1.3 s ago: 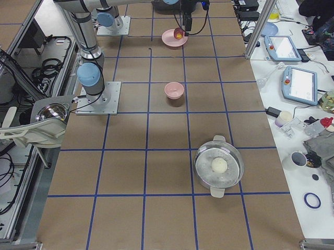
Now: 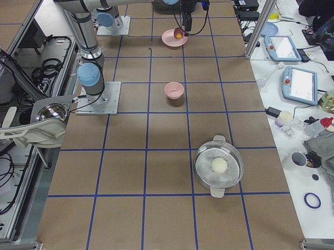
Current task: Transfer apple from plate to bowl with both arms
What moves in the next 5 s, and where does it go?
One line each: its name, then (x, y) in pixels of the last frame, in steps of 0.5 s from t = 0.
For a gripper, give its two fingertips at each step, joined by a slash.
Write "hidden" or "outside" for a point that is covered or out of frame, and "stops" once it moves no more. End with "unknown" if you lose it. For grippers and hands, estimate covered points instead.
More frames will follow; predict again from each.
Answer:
red-yellow apple: (178, 34) (178, 34) (178, 34) (178, 34) (178, 34) (178, 34) (178, 34) (179, 34) (179, 33) (179, 30) (179, 26)
small pink bowl: (174, 91) (174, 91) (174, 91) (174, 91) (174, 91) (174, 91) (174, 91) (175, 90) (177, 89) (177, 84) (174, 73)
right gripper: (187, 36)/(186, 33) (187, 36)/(186, 33) (187, 36)/(186, 33) (187, 38)/(186, 34) (187, 41)/(186, 38) (186, 51)/(185, 47) (182, 84)/(181, 80) (180, 99)/(179, 95) (180, 98)/(179, 95) (178, 91)/(178, 89) (176, 81)/(176, 78)

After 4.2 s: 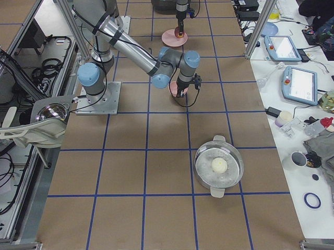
red-yellow apple: (179, 33) (179, 29) (179, 24) (179, 22) hidden hidden (173, 56) (173, 59) (172, 62) stops
small pink bowl: (178, 89) (175, 79) (173, 69) (171, 64) stops
left gripper: (181, 35)/(181, 31) (181, 31)/(181, 26) (181, 26)/(181, 22) (180, 28)/(180, 24) (178, 38)/(178, 33) (177, 50)/(176, 45) (176, 57)/(175, 52) (177, 55)/(176, 49) (177, 53)/(176, 46) (178, 40)/(177, 34) (179, 28)/(178, 22)
right gripper: (180, 97)/(179, 94) (177, 87)/(177, 84) (175, 76)/(174, 74) (177, 69)/(176, 65) (182, 61)/(182, 57) (184, 48)/(184, 44) (185, 40)/(185, 36) stops

